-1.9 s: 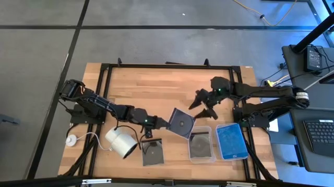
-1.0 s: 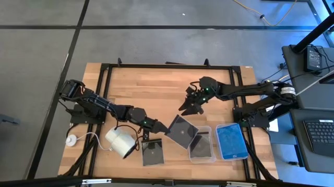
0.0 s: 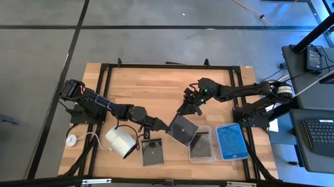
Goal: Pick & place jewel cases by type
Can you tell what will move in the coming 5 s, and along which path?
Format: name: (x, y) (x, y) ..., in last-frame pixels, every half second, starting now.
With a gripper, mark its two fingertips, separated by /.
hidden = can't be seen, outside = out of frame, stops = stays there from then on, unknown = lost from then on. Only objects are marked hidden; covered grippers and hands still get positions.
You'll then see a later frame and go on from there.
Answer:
dark CD jewel case: (182, 130) (182, 130) (182, 130) (181, 131) (183, 133) (186, 135) (195, 136) (204, 139) (202, 141) (200, 145) (200, 145)
robot's left gripper: (171, 131)/(170, 131) (171, 130)/(171, 130) (171, 130)/(171, 130) (171, 130)/(170, 130) (171, 130)/(170, 130) (173, 121)/(171, 123) (173, 104)/(172, 107) (173, 101)/(172, 105) (173, 101)/(172, 105) (173, 101)/(171, 105) (172, 105)/(171, 110)
robot's right gripper: (179, 115)/(177, 112) (178, 115)/(177, 113) (178, 115)/(178, 114) (179, 115)/(178, 115) (179, 116)/(179, 116) (182, 118)/(181, 117) (192, 113)/(193, 113) (207, 120)/(208, 120) (204, 125)/(206, 125) (205, 128)/(207, 128) (201, 111)/(203, 108)

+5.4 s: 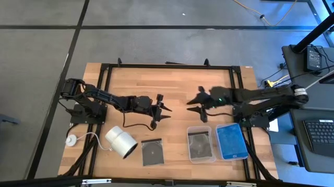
dark CD jewel case: (152, 152) (152, 152) (152, 152) (152, 152) (154, 153) (162, 134) (164, 113) (164, 105) stops
robot's left gripper: (172, 111)/(171, 116) (166, 122)/(164, 127) (159, 128)/(157, 133) (160, 133)/(158, 137) (162, 136)/(159, 141) (165, 118)/(164, 122) (163, 97)/(163, 102) (160, 89)/(161, 93) (163, 92)/(164, 99) (158, 97)/(159, 104) (152, 102)/(153, 110)
robot's right gripper: (188, 110)/(188, 105) (173, 106)/(173, 101) (174, 102)/(174, 98) (174, 102)/(174, 98) (174, 102)/(174, 98) (174, 102)/(174, 98) (174, 103)/(174, 98) (174, 103)/(174, 98) (175, 103)/(174, 98) (176, 105)/(176, 98) (177, 104)/(178, 95)

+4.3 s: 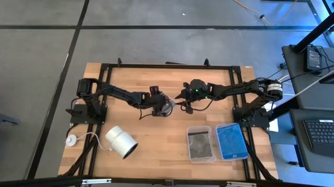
robot's left gripper: (162, 95)/(163, 103) (153, 99)/(154, 107) (148, 101)/(150, 109) (149, 102)/(151, 109) (151, 102)/(152, 109) (153, 99)/(154, 106) (158, 97)/(159, 104) (160, 100)/(161, 106) (161, 100)/(162, 106) stops
robot's right gripper: (176, 104)/(175, 99) (176, 103)/(176, 93) (177, 106)/(177, 97) (175, 107)/(175, 99) (174, 108)/(174, 100) (175, 108)/(175, 100) (174, 108)/(174, 100) (173, 107)/(172, 99) (172, 107)/(172, 99) (174, 107)/(173, 99) (181, 108)/(180, 100)

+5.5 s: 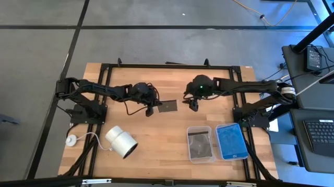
dark CD jewel case: (167, 106) (169, 109) (170, 109) (171, 108) (171, 108) (171, 108) (181, 107) (194, 113) (205, 133) (205, 147) (203, 146)
robot's left gripper: (162, 104)/(162, 105) (163, 107)/(163, 108) (164, 106)/(164, 107) (165, 106)/(165, 107) (165, 105)/(165, 106) (165, 104)/(165, 106) (162, 97)/(162, 104) (155, 94)/(156, 101) (153, 96)/(154, 102) stops
robot's right gripper: (183, 102)/(185, 94) (178, 109)/(178, 100) (177, 106)/(177, 99) (177, 105)/(177, 101) (176, 104)/(176, 103) (176, 104)/(176, 102) (179, 103)/(179, 102) (195, 103)/(195, 102) (210, 125)/(211, 125) (207, 137)/(208, 137) (205, 137)/(207, 136)

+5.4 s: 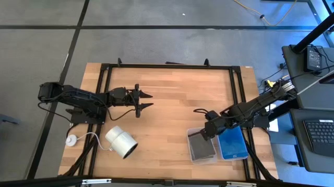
robot's left gripper: (153, 97)/(154, 104) (153, 95)/(154, 101) (150, 93)/(151, 99) (140, 88)/(142, 94) (135, 88)/(137, 93) (130, 85)/(132, 90) stops
robot's right gripper: (207, 135)/(212, 133) (218, 114)/(225, 110) (186, 107)/(188, 99) (199, 103)/(200, 95) (208, 101)/(209, 93) (211, 101)/(212, 93) (209, 100)/(210, 93) stops

